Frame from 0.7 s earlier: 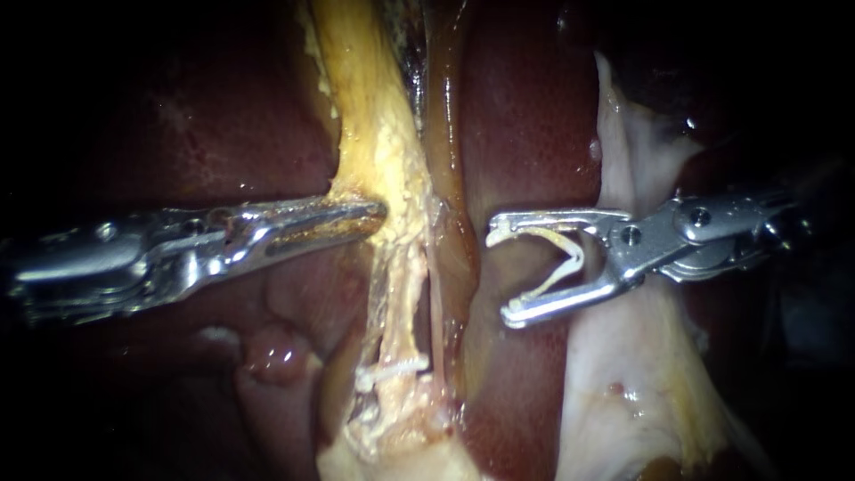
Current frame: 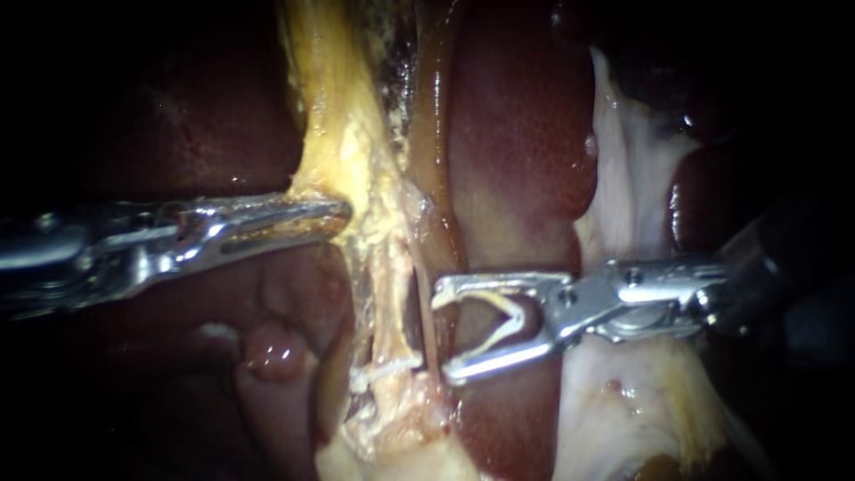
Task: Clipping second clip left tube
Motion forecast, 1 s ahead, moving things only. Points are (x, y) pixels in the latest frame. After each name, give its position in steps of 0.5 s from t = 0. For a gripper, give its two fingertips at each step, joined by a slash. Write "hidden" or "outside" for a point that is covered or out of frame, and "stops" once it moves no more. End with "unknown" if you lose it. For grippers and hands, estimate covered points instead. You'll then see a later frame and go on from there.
white surgical clip: (486, 326) (440, 341) (403, 363)
yellow gallbladder with ducts: (353, 174) (334, 174) (334, 174)
left gripper: (351, 207)/(346, 224) (323, 212)/(317, 232) (325, 212)/(318, 232)
right gripper: (437, 285)/(446, 375) (398, 305)/(406, 383) (378, 327)/(362, 413)

